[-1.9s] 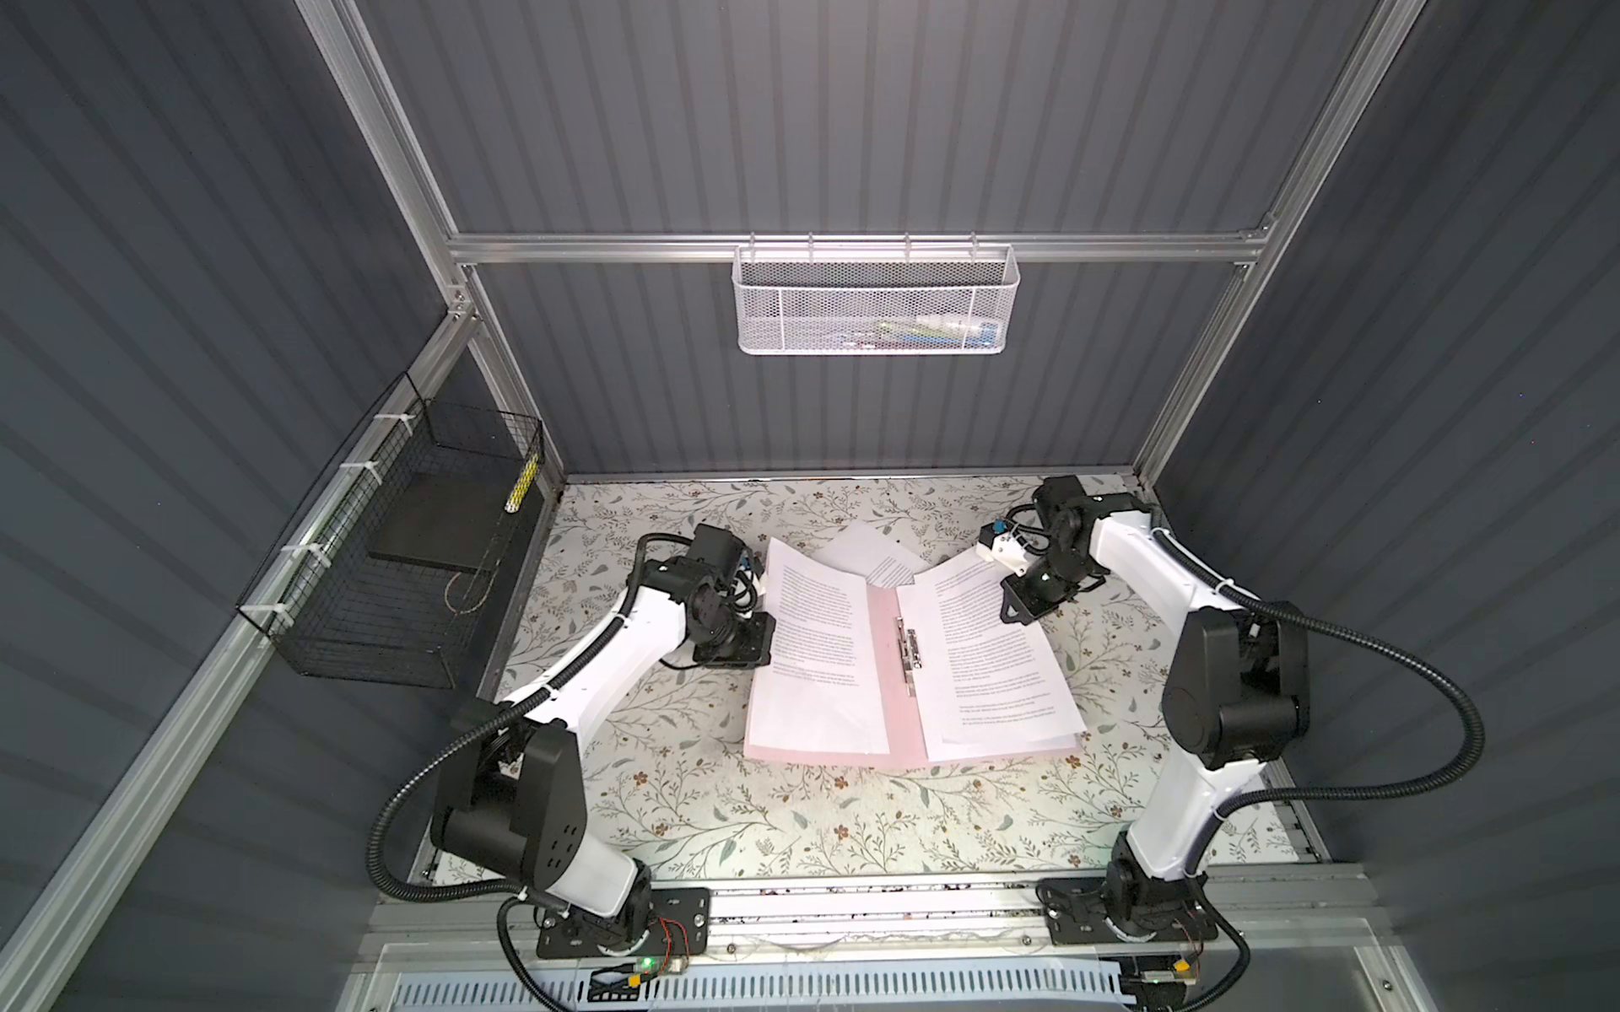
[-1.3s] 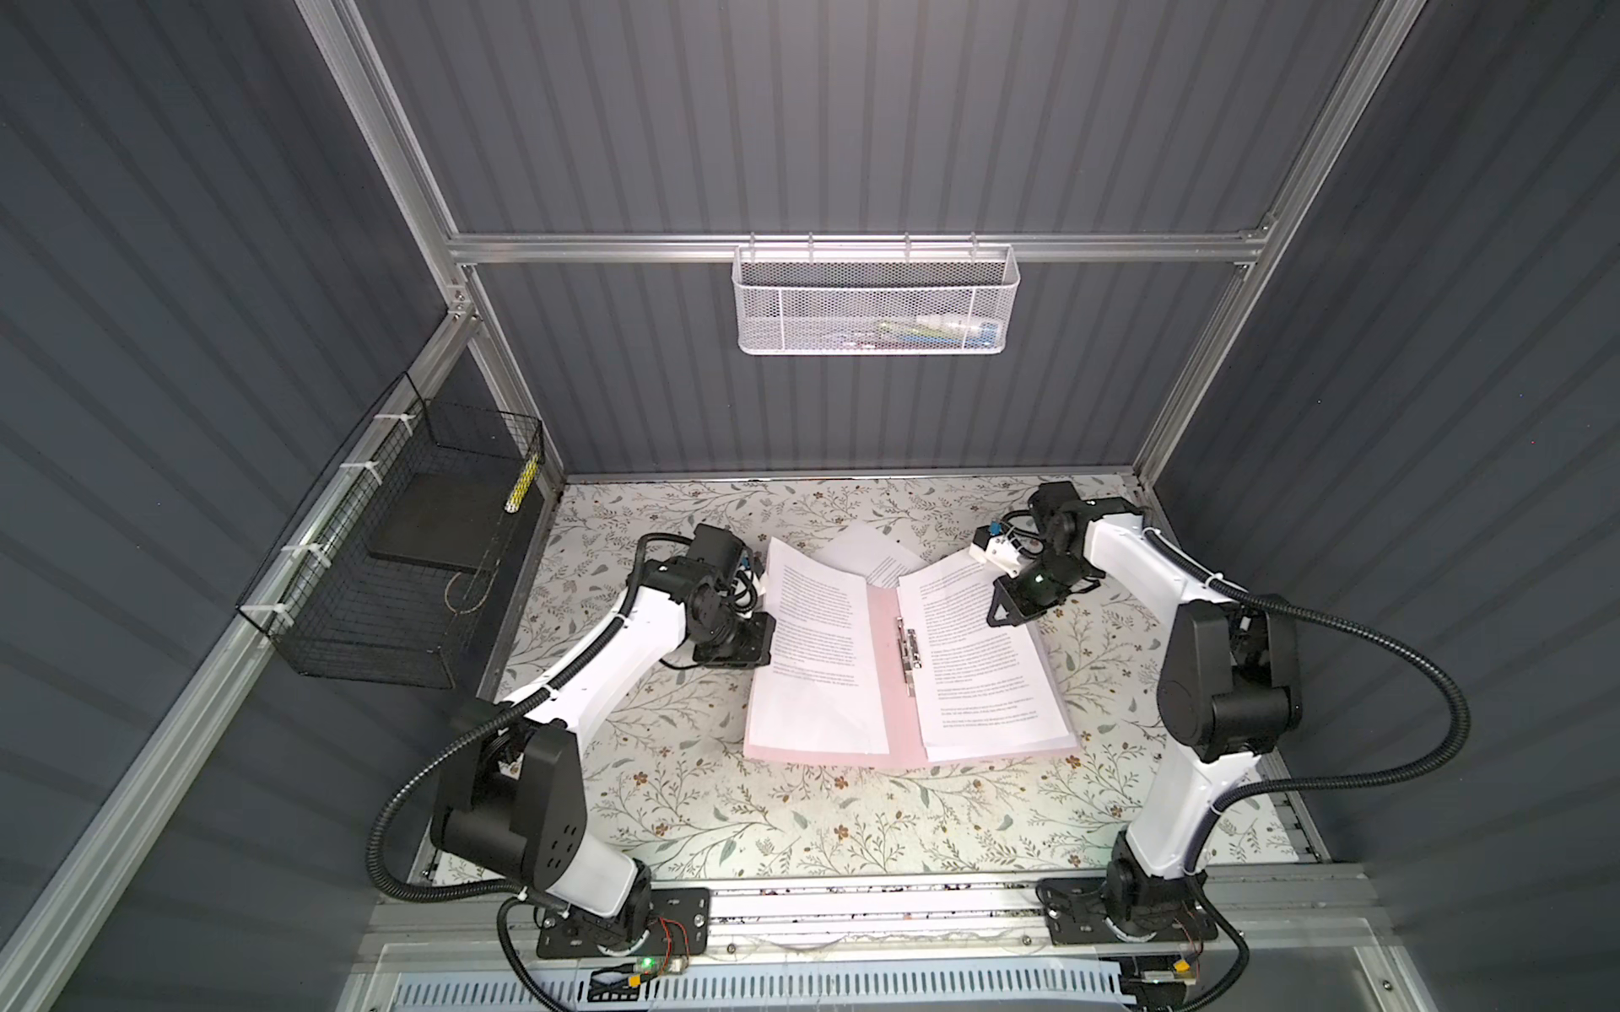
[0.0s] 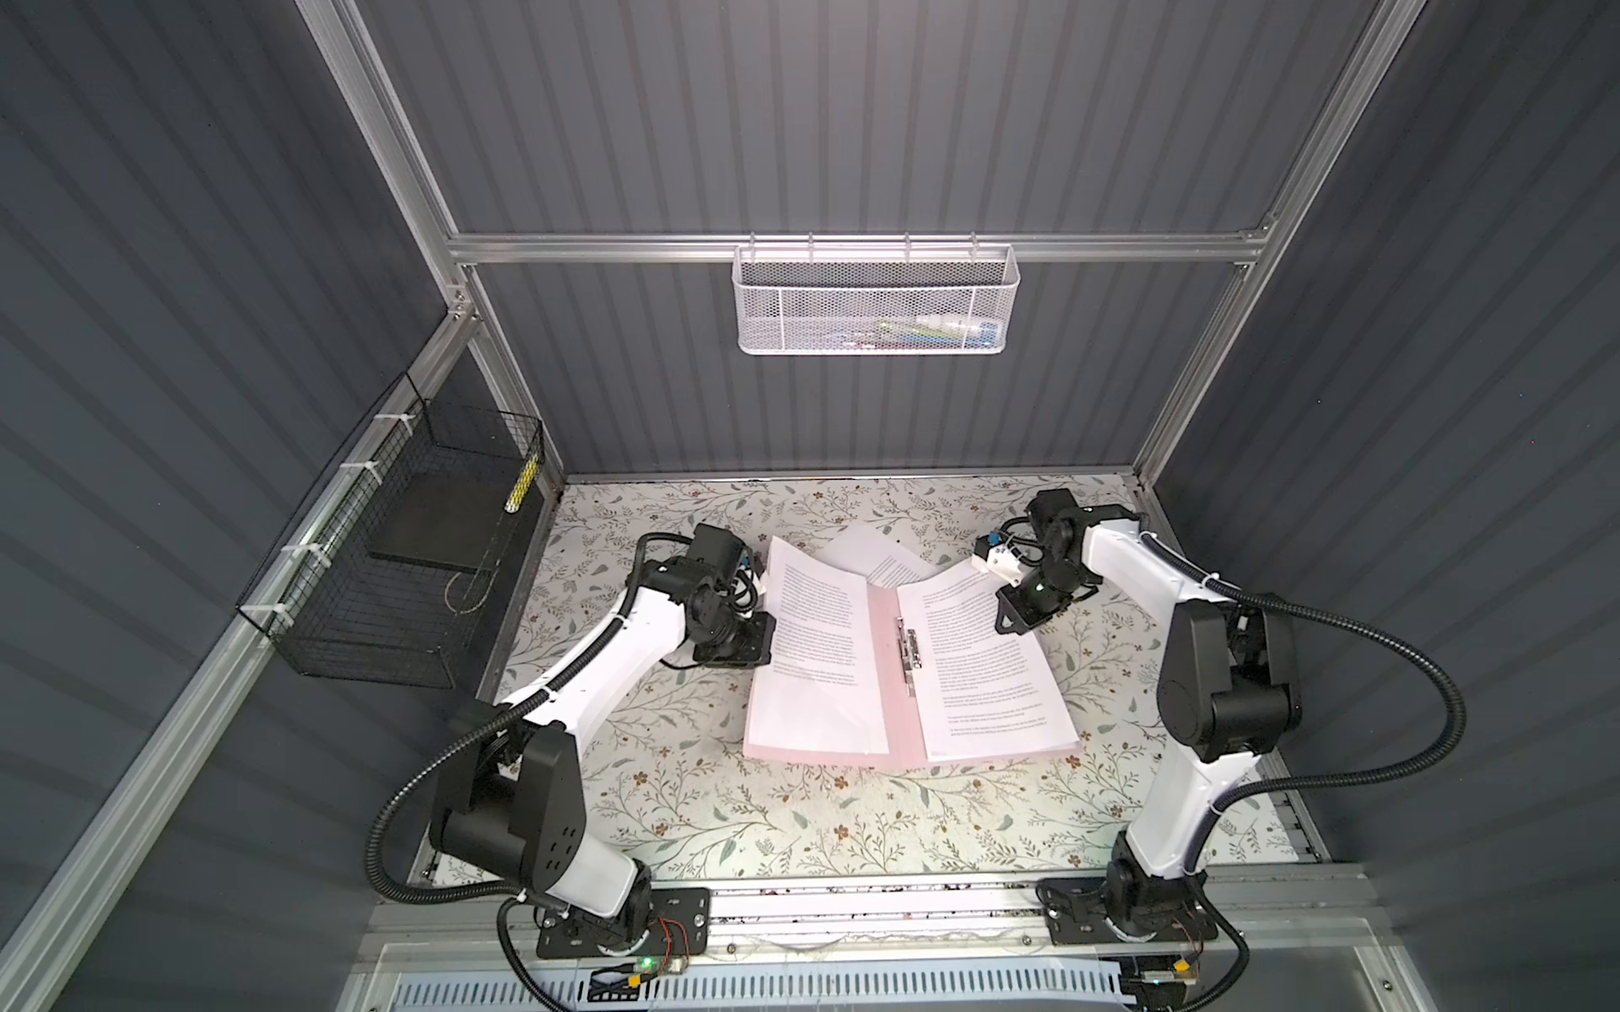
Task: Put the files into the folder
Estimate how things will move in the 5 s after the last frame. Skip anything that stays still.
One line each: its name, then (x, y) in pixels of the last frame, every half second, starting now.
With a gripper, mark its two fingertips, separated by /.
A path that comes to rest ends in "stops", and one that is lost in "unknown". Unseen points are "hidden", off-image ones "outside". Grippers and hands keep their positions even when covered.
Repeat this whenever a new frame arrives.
printed paper sheet: (982, 660) (980, 660) (980, 660) (980, 663) (985, 663) (982, 663) (980, 663) (983, 668) (985, 678) (988, 689) (991, 698)
robot's left gripper: (766, 659)/(767, 659) (766, 659)/(767, 659) (766, 658)/(767, 658) (766, 658)/(767, 658) (766, 658)/(767, 658) (766, 658)/(767, 658) (766, 658)/(767, 658) (763, 658)/(767, 658) (778, 656)/(778, 656) (790, 660)/(791, 660) (781, 688)/(782, 688)
robot's right gripper: (998, 630)/(998, 630) (991, 628)/(991, 628) (991, 630)/(992, 629) (998, 634)/(998, 633) (1001, 636)/(1002, 635) (996, 635)/(997, 634) (989, 637)/(996, 634) (982, 643)/(1027, 626) (1031, 586)/(1094, 580) (1052, 588)/(1110, 610) (1006, 553)/(1058, 576)

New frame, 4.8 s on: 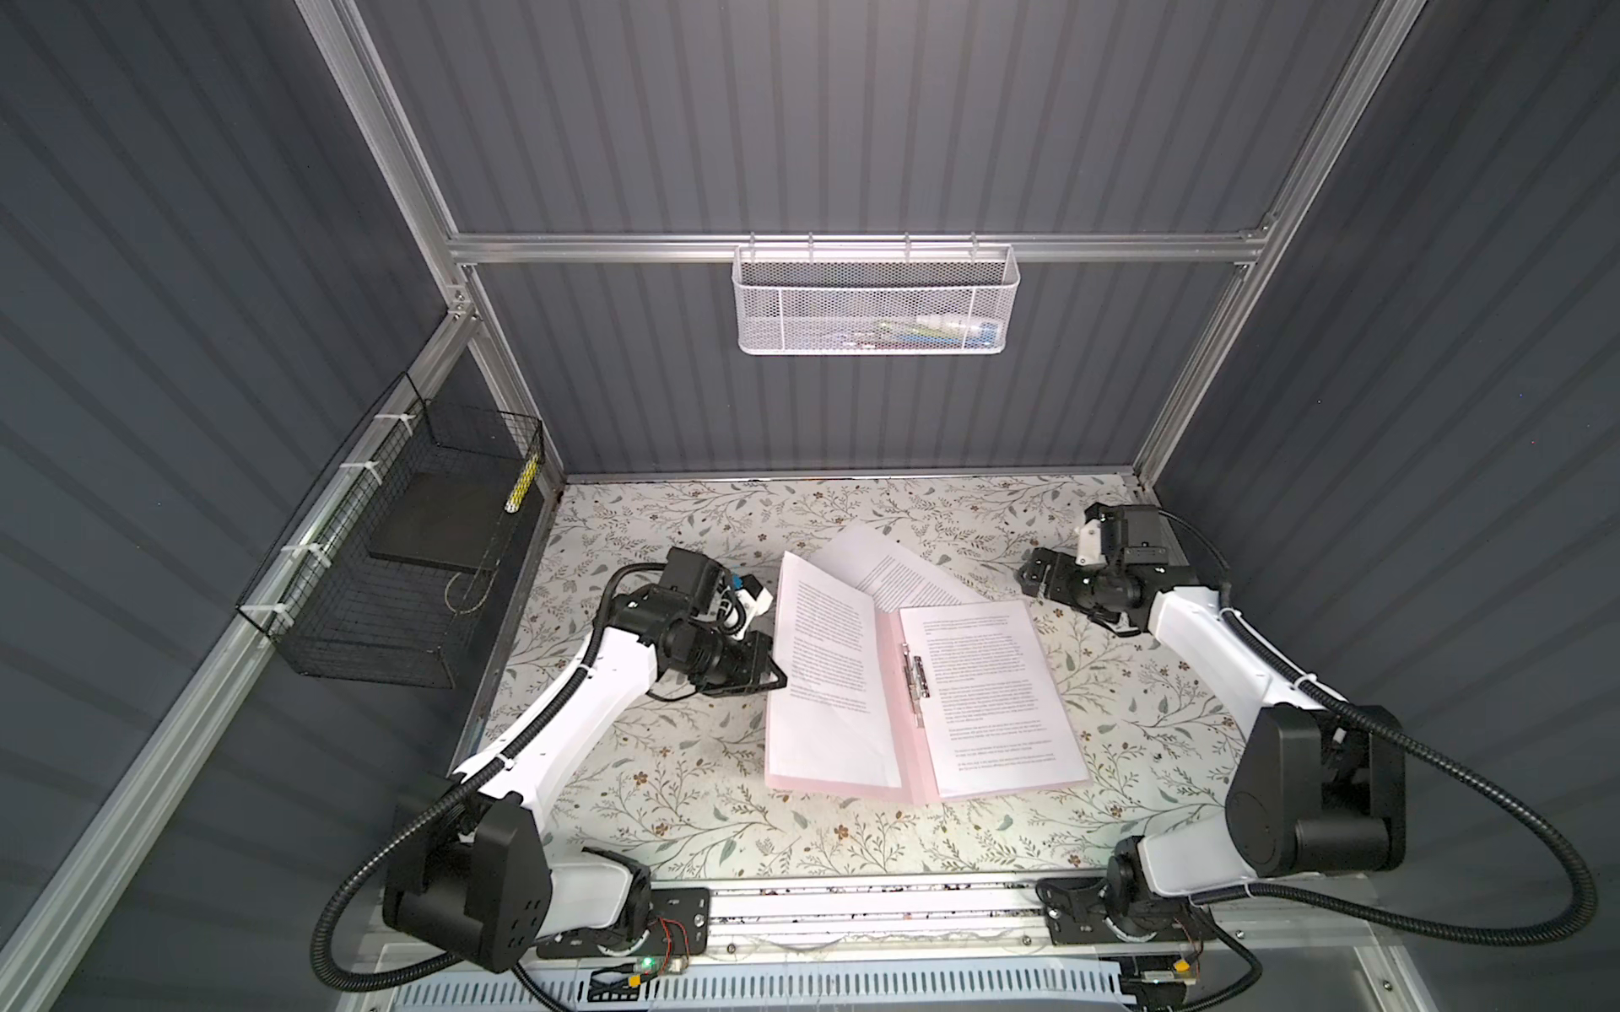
robot's left gripper: (785, 683)/(786, 683) (780, 696)/(781, 696) (730, 635)/(763, 628) (834, 556)/(862, 554) (857, 590)/(882, 587) (848, 605)/(874, 602) (820, 590)/(844, 583) (823, 573)/(844, 564) (823, 574)/(843, 564) (813, 591)/(835, 581) (809, 591)/(830, 578)
robot's right gripper: (1020, 574)/(1074, 593) (968, 564)/(1017, 586) (952, 577)/(1001, 598) (951, 589)/(976, 600) (937, 596)/(955, 606) (915, 562)/(933, 578) (901, 518)/(923, 539) (917, 575)/(944, 593) (907, 569)/(933, 589) (890, 536)/(911, 558) (911, 541)/(931, 558)

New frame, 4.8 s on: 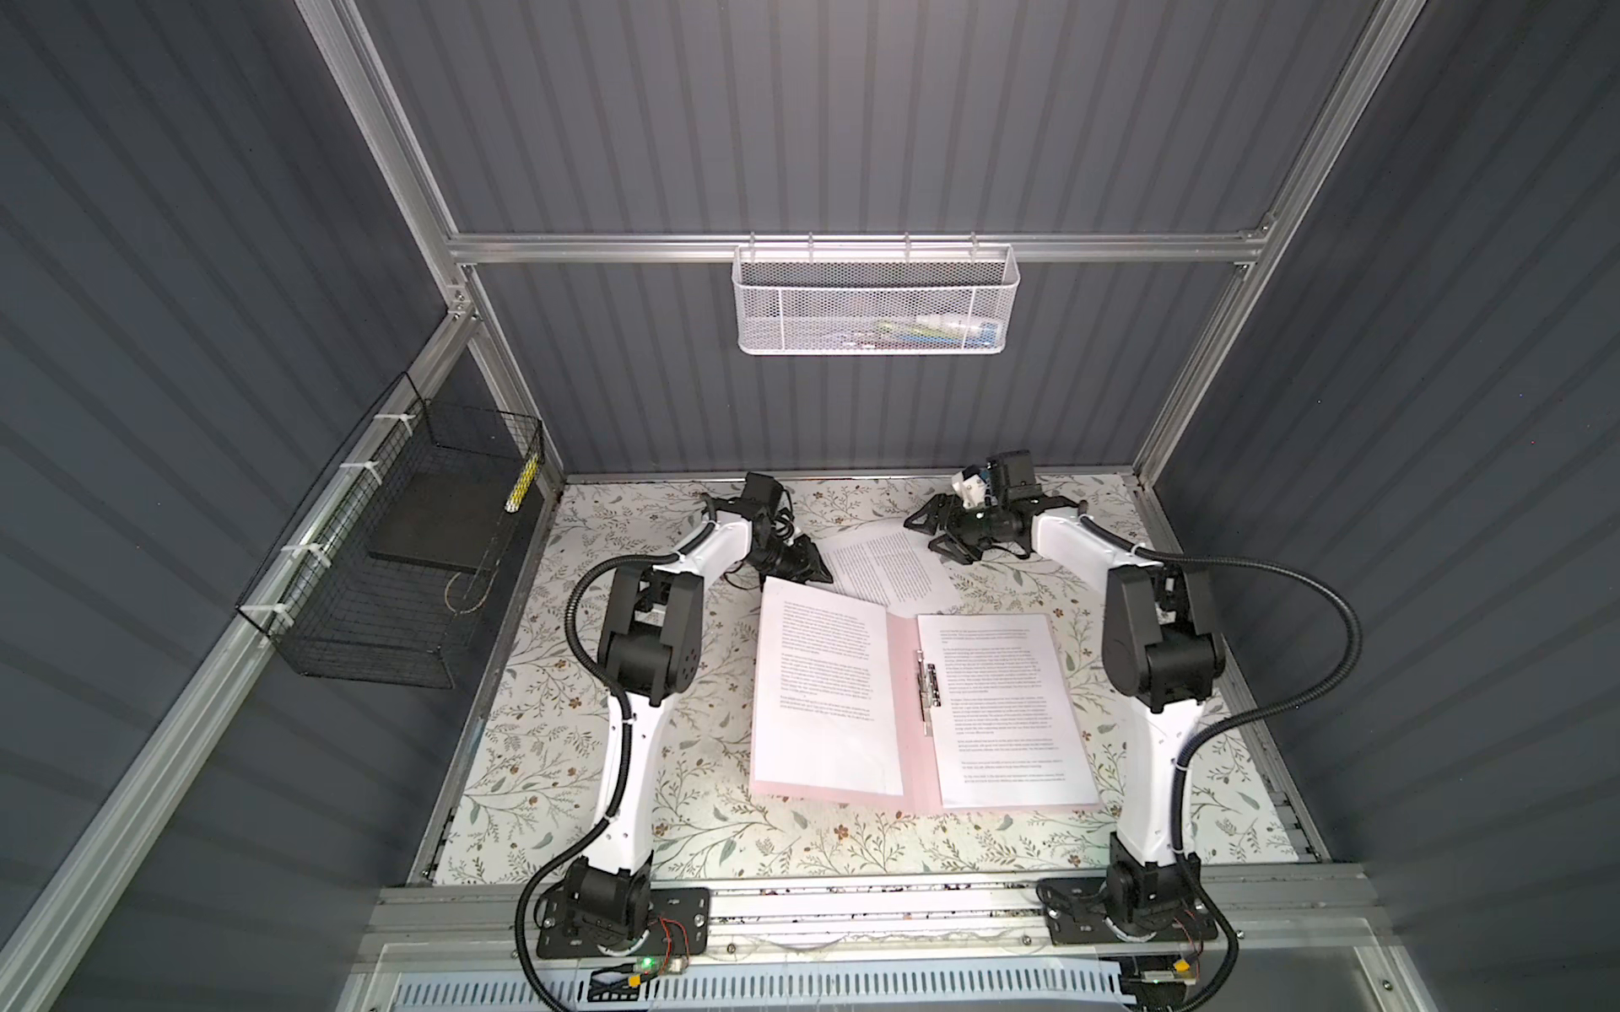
printed paper sheet: (888, 572) (891, 567) (873, 552) (878, 554) (878, 554) (868, 546) (868, 545) (868, 544) (876, 540) (935, 540) (967, 660)
robot's left gripper: (809, 591)/(829, 579) (810, 592)/(831, 579) (814, 588)/(834, 575) (816, 585)/(834, 571) (816, 585)/(835, 571) (819, 583)/(838, 569) (821, 582)/(839, 568) (822, 581)/(840, 567) (816, 549)/(850, 519) (734, 585)/(786, 569) (703, 641)/(762, 633)
robot's right gripper: (904, 525)/(926, 546) (920, 585)/(934, 596) (908, 556)/(920, 569) (943, 543)/(968, 569) (932, 538)/(958, 562) (889, 544)/(914, 568) (877, 545)/(893, 575) (883, 547)/(887, 559) (892, 542)/(893, 542) (967, 507)/(968, 508) (1002, 631)/(1003, 631)

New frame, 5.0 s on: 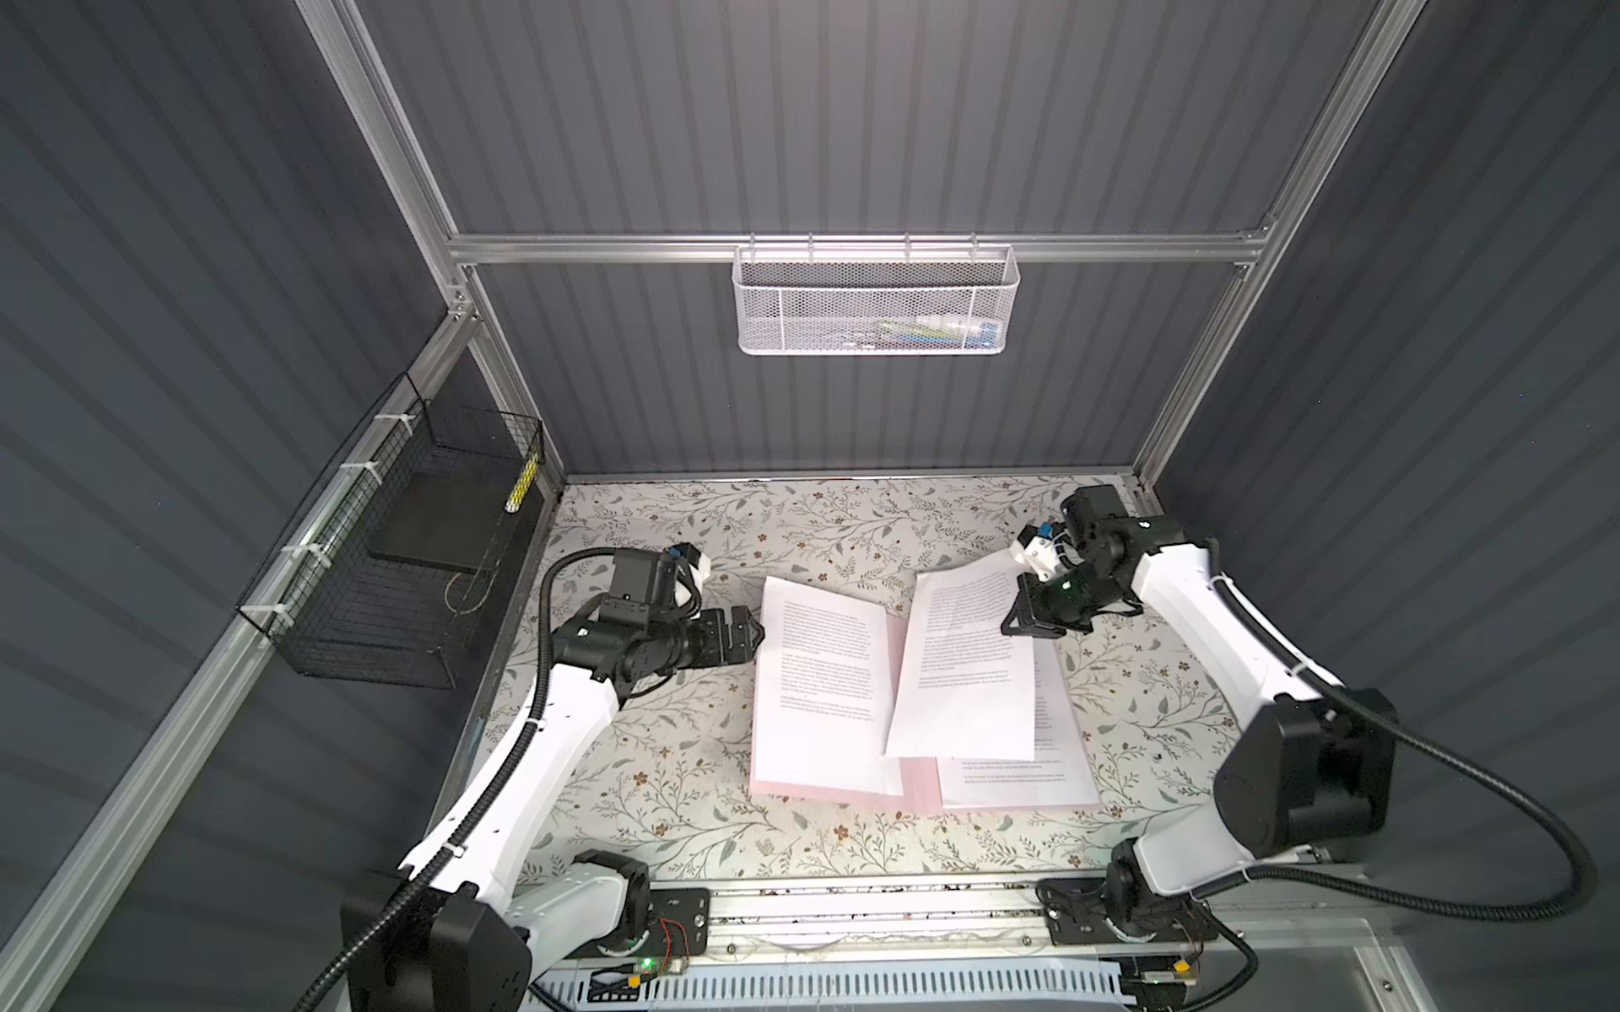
printed paper sheet: (967, 660) (1002, 698) (1010, 701) (1012, 701) (1007, 703) stops
robot's right gripper: (1002, 631)/(1003, 631) (1032, 661)/(1033, 661) (1041, 668)/(1042, 668) (1040, 668)/(1041, 668) (1032, 674)/(1033, 674) (1029, 680)/(1030, 680) (1025, 674)/(1027, 673) stops

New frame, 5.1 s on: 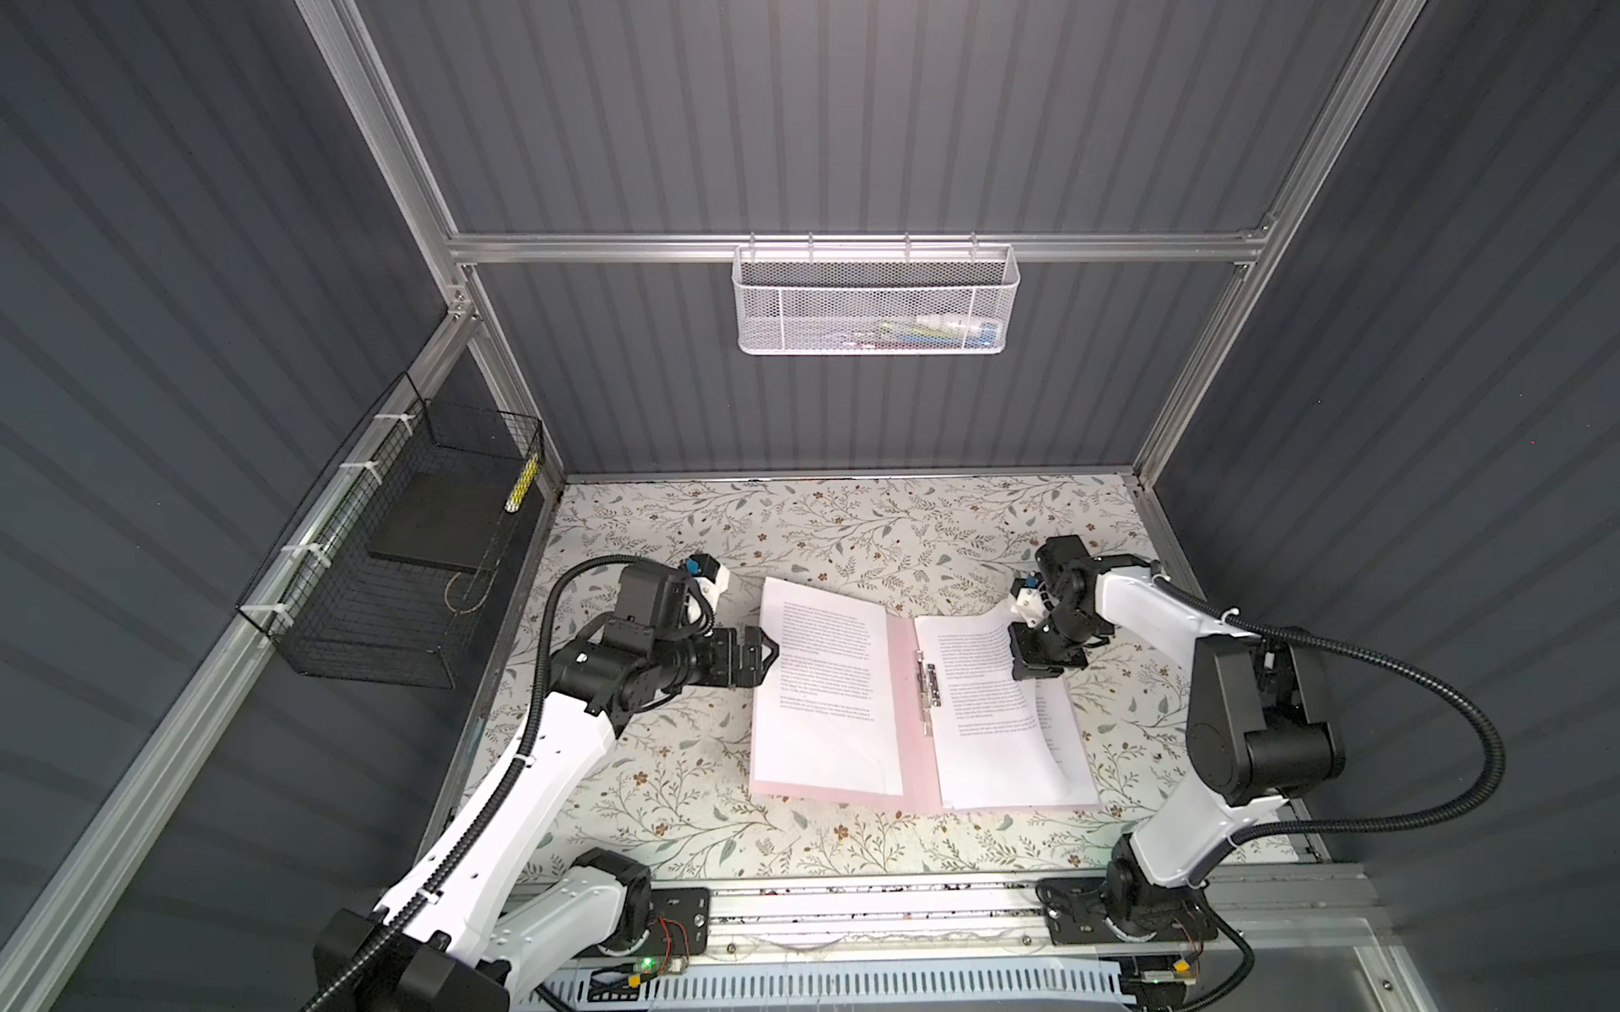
robot's left gripper: (716, 648)/(776, 651) (716, 648)/(776, 651) (716, 648)/(776, 651) (716, 648)/(776, 651) (716, 648)/(776, 651) (717, 649)/(776, 651) (717, 649)/(776, 651) (717, 649)/(776, 651) (714, 648)/(774, 650) (714, 662)/(774, 659) (743, 693)/(797, 682)
robot's right gripper: (1014, 677)/(1015, 677) (1013, 678)/(1015, 679) (1022, 677)/(1024, 677) (1027, 677)/(1028, 677) (1031, 673)/(1032, 673) (1028, 674)/(1029, 674) (1023, 674)/(1025, 673) (1011, 676)/(1035, 671) (1045, 650)/(1109, 646) (1079, 580)/(1133, 615) (927, 627)/(972, 638)

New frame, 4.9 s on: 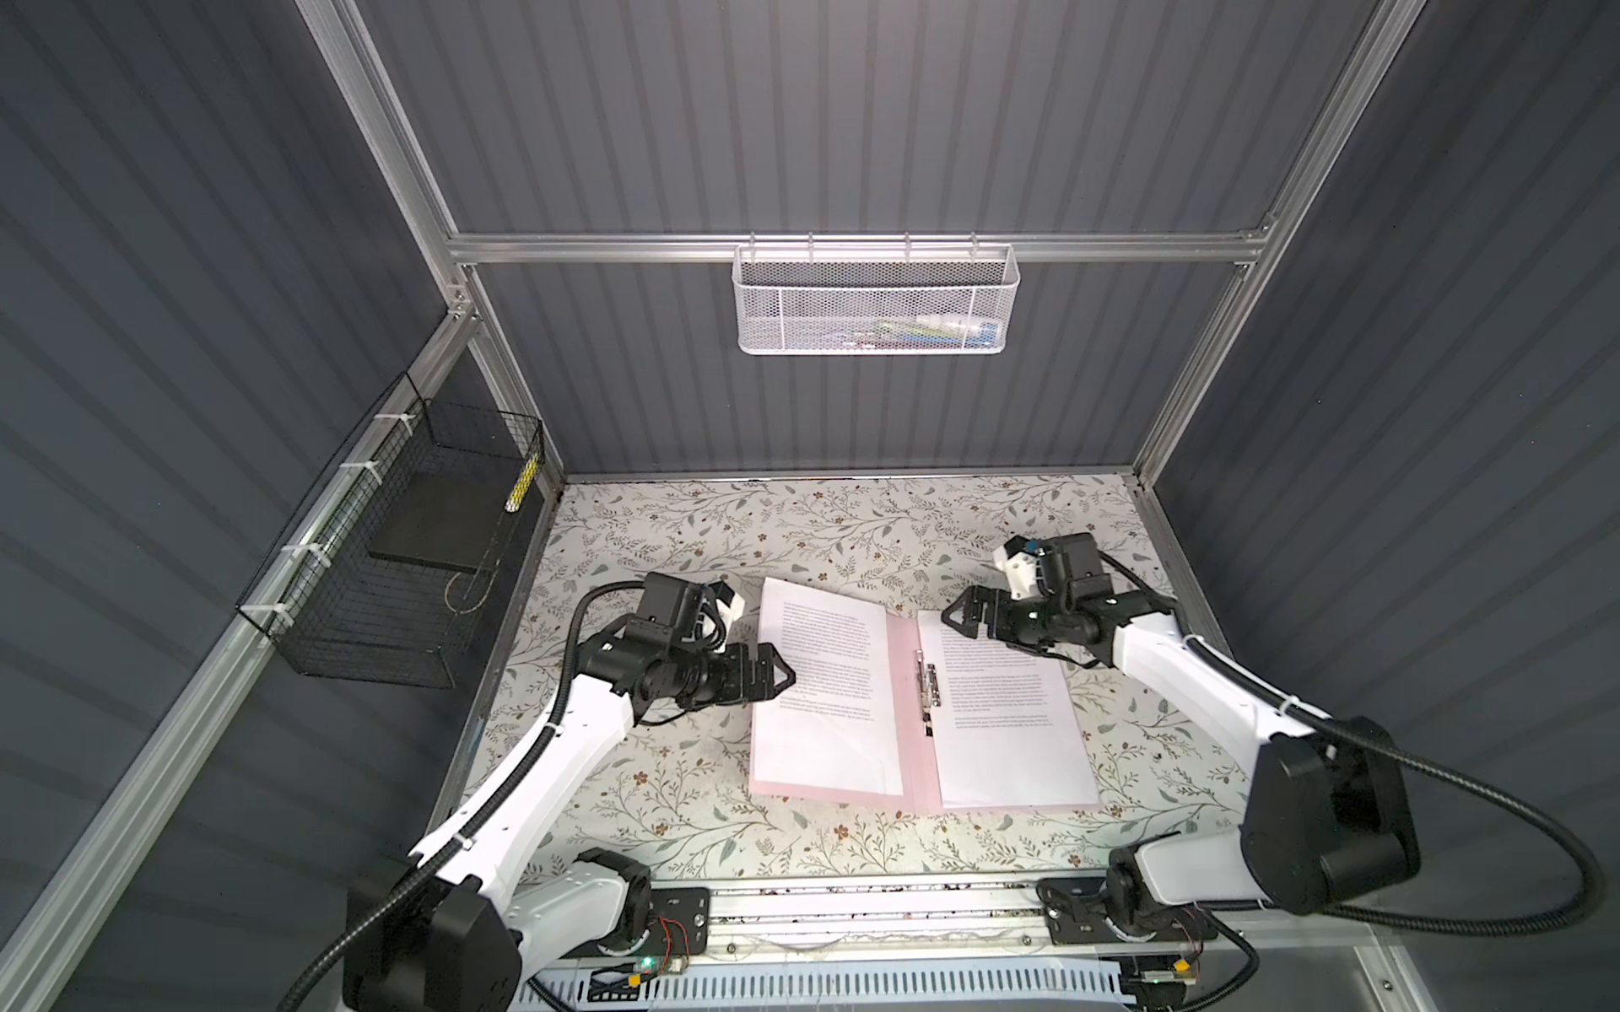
printed paper sheet: (1002, 706) (1002, 706) (1002, 706) (1002, 706) (1002, 706) (1002, 705) (1001, 704) (1000, 703) (1000, 703) (1004, 713) (1013, 739)
robot's right gripper: (943, 617)/(989, 631) (898, 638)/(937, 649) (882, 634)/(920, 646) (870, 635)/(905, 648) (887, 661)/(917, 670) (897, 648)/(936, 653) (878, 641)/(919, 645) (872, 647)/(910, 652) (868, 650)/(900, 657) (883, 681)/(913, 689) (908, 671)/(947, 682)

